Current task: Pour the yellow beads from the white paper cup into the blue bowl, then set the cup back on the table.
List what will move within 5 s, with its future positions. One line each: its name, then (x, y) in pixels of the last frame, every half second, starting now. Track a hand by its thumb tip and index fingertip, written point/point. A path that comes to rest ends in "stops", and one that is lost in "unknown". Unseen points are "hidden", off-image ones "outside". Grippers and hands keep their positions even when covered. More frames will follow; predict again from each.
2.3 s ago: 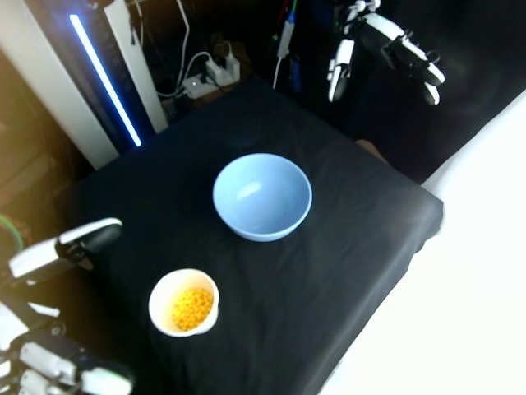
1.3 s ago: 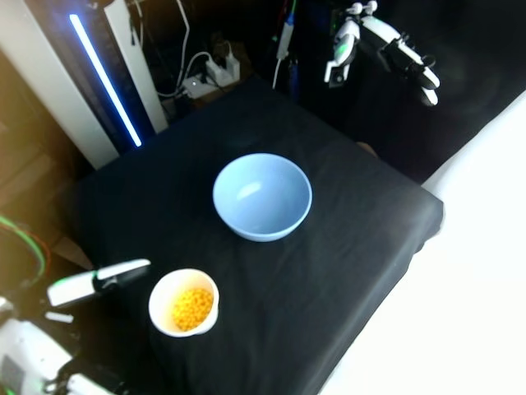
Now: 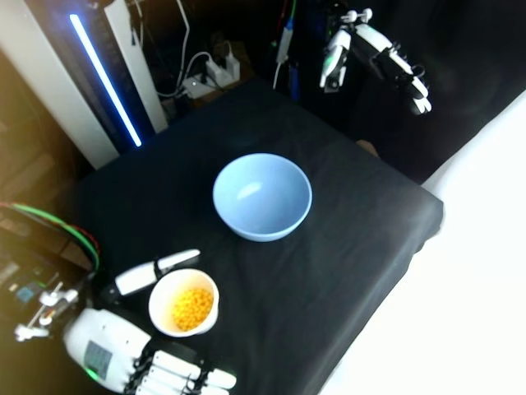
white paper cup: (184, 303) (184, 302) (185, 301) (186, 296) (190, 286) (193, 276) (204, 256) (215, 238) (228, 225) (234, 216) (238, 208)
yellow beads: (192, 309) (192, 309) (192, 308) (192, 305) (194, 297) (195, 289) hidden hidden hidden hidden hidden
left robot hand: (199, 254)/(234, 380) (200, 256)/(236, 365) (202, 258)/(239, 350) (201, 258)/(239, 334) (198, 256)/(237, 314) (194, 254)/(234, 295) (198, 241)/(256, 279) (208, 227)/(264, 260) (220, 216)/(267, 247) (227, 207)/(279, 241) (230, 201)/(281, 234)
right robot hand: (325, 75)/(427, 96) (324, 76)/(426, 98) (324, 77)/(425, 99) (324, 79)/(424, 101) (323, 81)/(423, 103) (322, 84)/(422, 105) (322, 86)/(420, 109) (321, 87)/(419, 110) (321, 87)/(420, 111) (319, 88)/(418, 113) (317, 90)/(416, 115)

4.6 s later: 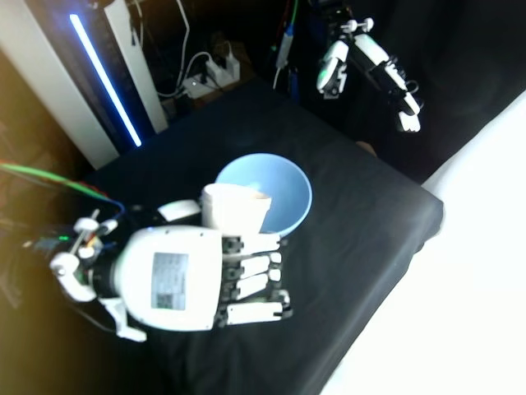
white paper cup: (235, 214) (239, 207) (243, 198) (246, 193) (246, 195) (245, 197) (245, 197) (243, 193) (211, 217) (172, 275) (157, 306)
left robot hand: (228, 205)/(281, 240) (231, 200)/(281, 232) (235, 194)/(283, 224) (237, 191)/(284, 220) (237, 193)/(283, 220) (236, 195)/(281, 220) (236, 195)/(281, 220) (233, 192)/(282, 221) (204, 215)/(258, 245) (166, 256)/(222, 294) (152, 277)/(207, 321)
right robot hand: (319, 89)/(417, 114) (316, 90)/(416, 116) (315, 91)/(416, 117) (315, 91)/(416, 118) (314, 92)/(414, 120) (312, 93)/(412, 122) (312, 95)/(412, 123) (312, 95)/(412, 123) (312, 94)/(413, 123) (310, 94)/(411, 123) (307, 94)/(410, 123)

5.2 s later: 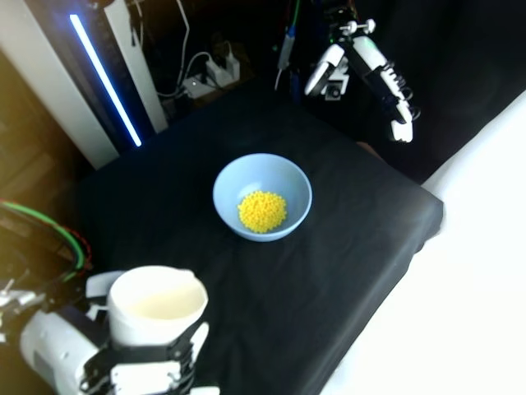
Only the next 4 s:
white paper cup: (156, 310) (167, 304) (160, 314) (176, 303) (179, 301) (175, 296) (172, 291) stops
left robot hand: (153, 280)/(205, 324) (161, 279)/(217, 314) (184, 251)/(243, 354) (198, 252)/(246, 360) (197, 254)/(241, 353) (190, 249)/(238, 348) (183, 244)/(235, 344) (175, 239)/(233, 340) (168, 233)/(235, 337)
right robot hand: (307, 94)/(409, 123) (307, 95)/(409, 123) (307, 95)/(408, 123) (306, 96)/(408, 124) (305, 97)/(405, 125) (304, 98)/(402, 126) (304, 98)/(400, 126) (304, 99)/(398, 128) (304, 100)/(398, 130)

